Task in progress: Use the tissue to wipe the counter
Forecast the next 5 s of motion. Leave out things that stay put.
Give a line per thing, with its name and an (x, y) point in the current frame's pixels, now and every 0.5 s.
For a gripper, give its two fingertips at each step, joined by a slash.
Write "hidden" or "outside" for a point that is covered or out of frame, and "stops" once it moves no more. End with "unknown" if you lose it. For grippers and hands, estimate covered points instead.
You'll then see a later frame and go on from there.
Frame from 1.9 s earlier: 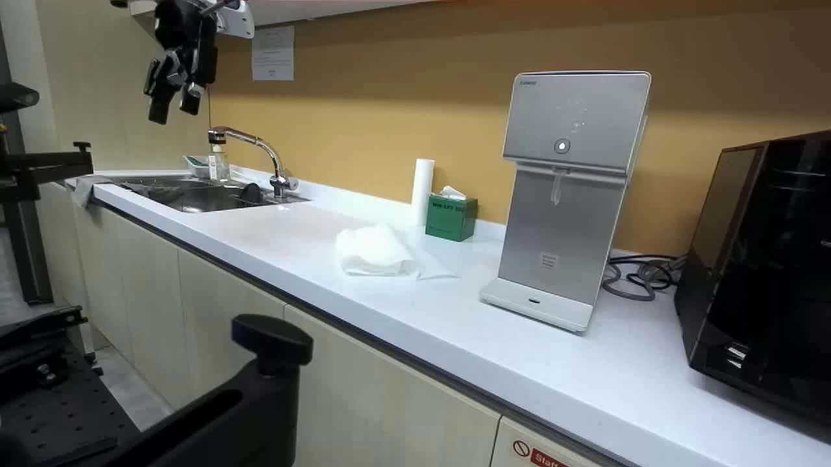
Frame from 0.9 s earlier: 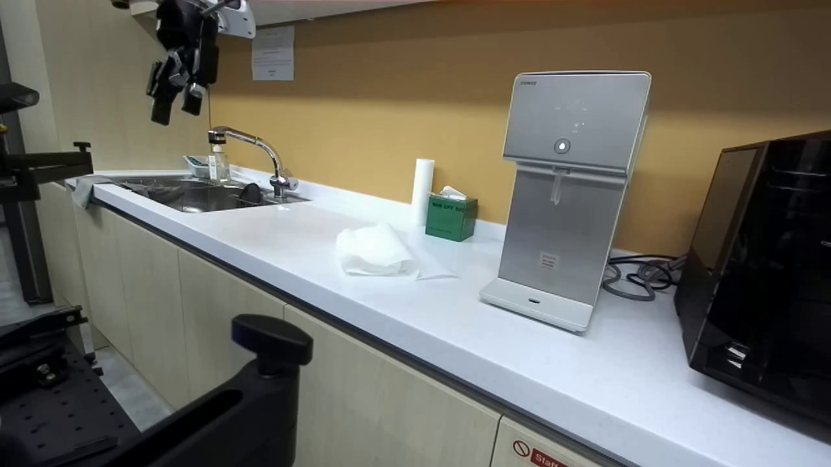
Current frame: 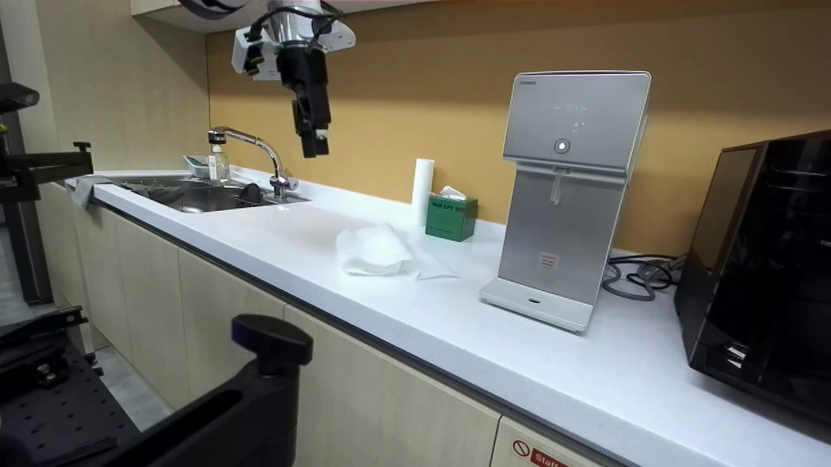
white tissue: (384, 254) (384, 254) (384, 254) (384, 254) (383, 254) (376, 254) (368, 254) (367, 261) (365, 269) (371, 271) (393, 263)
gripper: (323, 154)/(310, 157) (352, 190)/(344, 186) (358, 198)/(346, 193) (390, 225)/(370, 220) (407, 243)/(383, 236) (395, 253)/(368, 241) (385, 259)/(368, 251) (382, 259)/(380, 258) (388, 273)/(387, 272) (361, 282)/(360, 282) (377, 276)/(376, 275)

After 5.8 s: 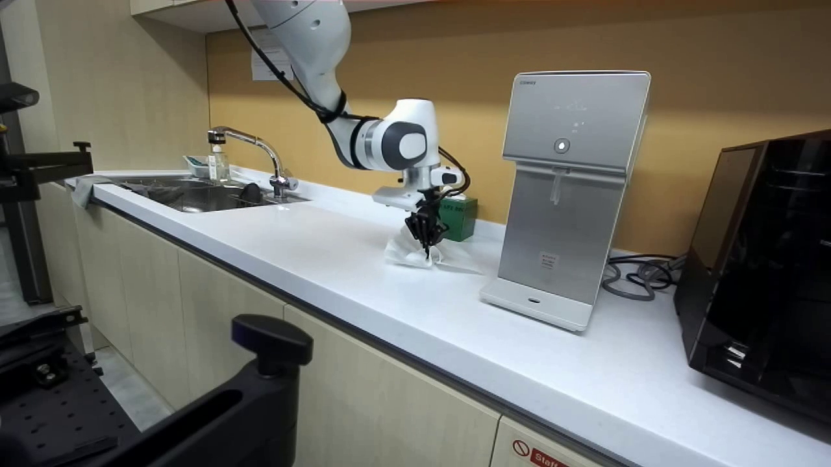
white tissue: (427, 250) (395, 240) (338, 241) (306, 248) (333, 264) (369, 271) (403, 263) (427, 260) (429, 269) (392, 268) (374, 263)
gripper: (430, 257)/(429, 257) (398, 247)/(398, 247) (346, 250)/(345, 250) (313, 259)/(312, 259) (328, 274)/(328, 274) (379, 279)/(379, 278) (407, 268)/(407, 268) (432, 266)/(431, 266) (444, 276)/(444, 275) (402, 275)/(401, 275) (368, 264)/(367, 264)

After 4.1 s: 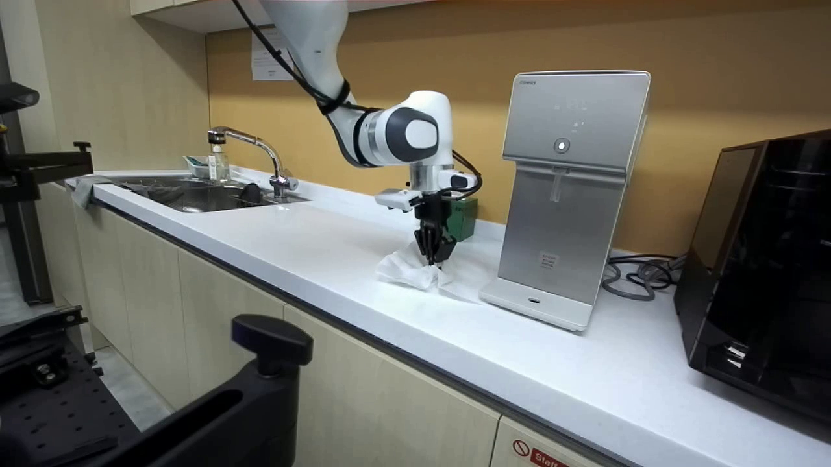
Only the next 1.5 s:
white tissue: (427, 272) (380, 266) (373, 262) (370, 259)
gripper: (438, 277)/(437, 277) (388, 272)/(387, 271) (368, 264)/(367, 263) (392, 245)/(378, 240)

